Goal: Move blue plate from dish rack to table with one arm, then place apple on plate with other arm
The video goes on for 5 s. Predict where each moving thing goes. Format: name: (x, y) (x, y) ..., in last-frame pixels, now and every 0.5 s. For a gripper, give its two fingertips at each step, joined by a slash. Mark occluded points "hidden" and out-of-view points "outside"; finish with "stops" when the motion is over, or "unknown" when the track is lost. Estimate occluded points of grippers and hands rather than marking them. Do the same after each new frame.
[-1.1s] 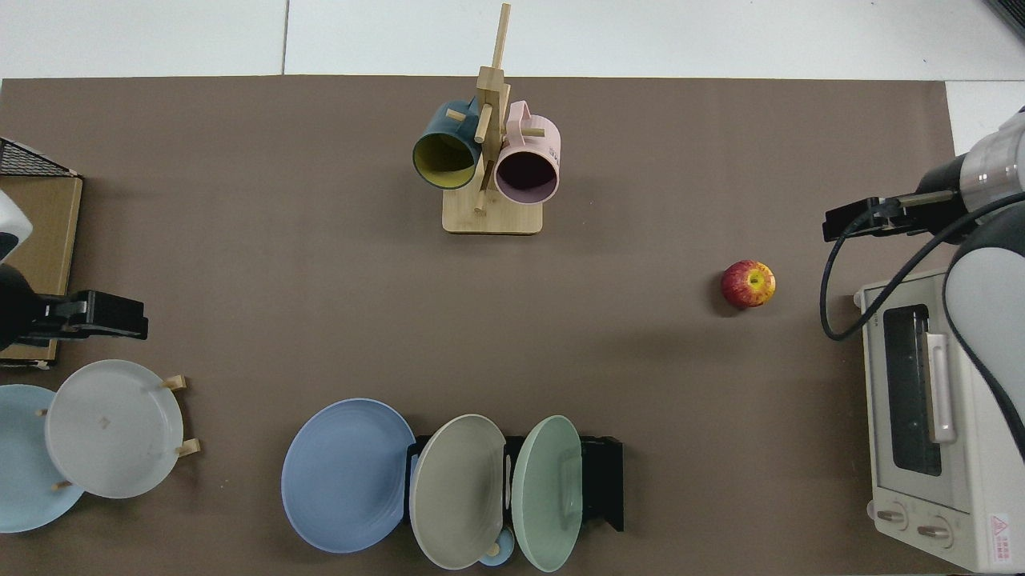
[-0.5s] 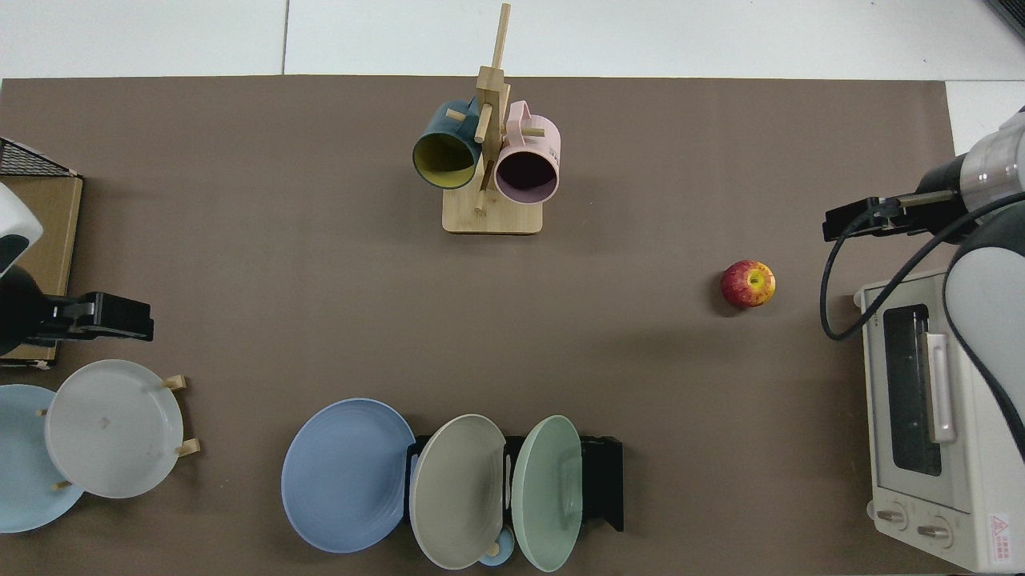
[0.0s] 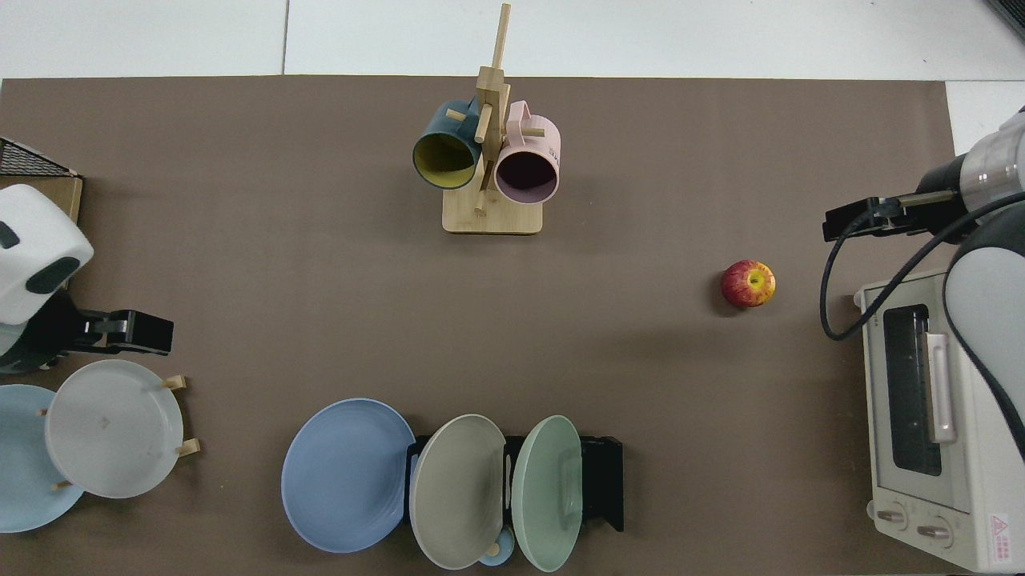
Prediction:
blue plate: (349, 475) (349, 475) (349, 475) (349, 475) (351, 474) (346, 463) (331, 440) (296, 370) (399, 314) (479, 335) (497, 351)
red apple: (748, 285) (748, 285) (748, 285) (748, 285) (748, 285) hidden hidden (769, 280) (805, 277) (820, 279) (814, 280)
robot's left gripper: (160, 344)/(66, 347) (287, 422)/(200, 425) (314, 449)/(244, 455) (317, 461)/(254, 466) (308, 464)/(274, 468) (295, 470)/(291, 470) (279, 461)/(274, 461) (213, 379)/(207, 380) (329, 315)/(324, 316) (427, 334)/(423, 335) (440, 352)/(437, 353)
robot's right gripper: (909, 226)/(832, 232) (891, 219)/(815, 227) (825, 237)/(760, 243) (791, 253)/(734, 259) (774, 269)/(720, 274) (771, 275)/(717, 282) (765, 278)/(723, 284) (782, 267)/(738, 273) (827, 267)/(776, 274) stops

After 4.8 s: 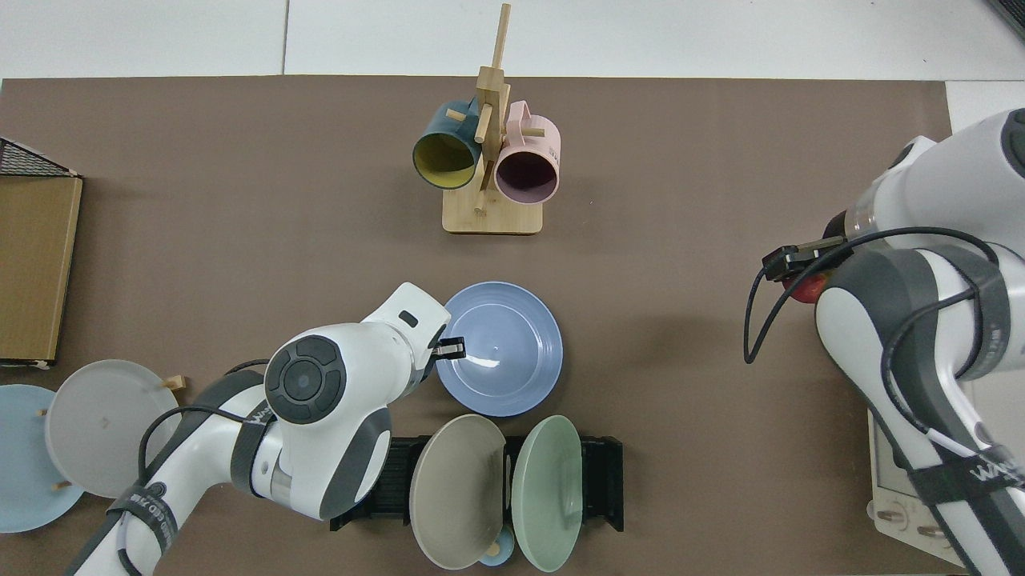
red apple: (814, 280) (814, 280) (809, 281) (781, 285) (679, 306) hidden hidden hidden (487, 376) stops
robot's left gripper: (441, 348)/(437, 349) (439, 355)/(435, 355) (452, 345)/(408, 353) (391, 310)/(328, 324) (251, 292)/(171, 305) (133, 282)/(47, 296) (138, 290)/(52, 303) (138, 293)/(53, 306) (140, 295)/(55, 308) stops
robot's right gripper: (832, 267)/(778, 275) (831, 268)/(778, 275) (831, 268)/(778, 276) (802, 273)/(750, 281) (701, 296)/(648, 300) (571, 348)/(520, 345) (522, 367)/(477, 361) (514, 375)/(469, 367) (543, 357)/(479, 345) (669, 273)/(597, 271) (834, 226)/(763, 232)

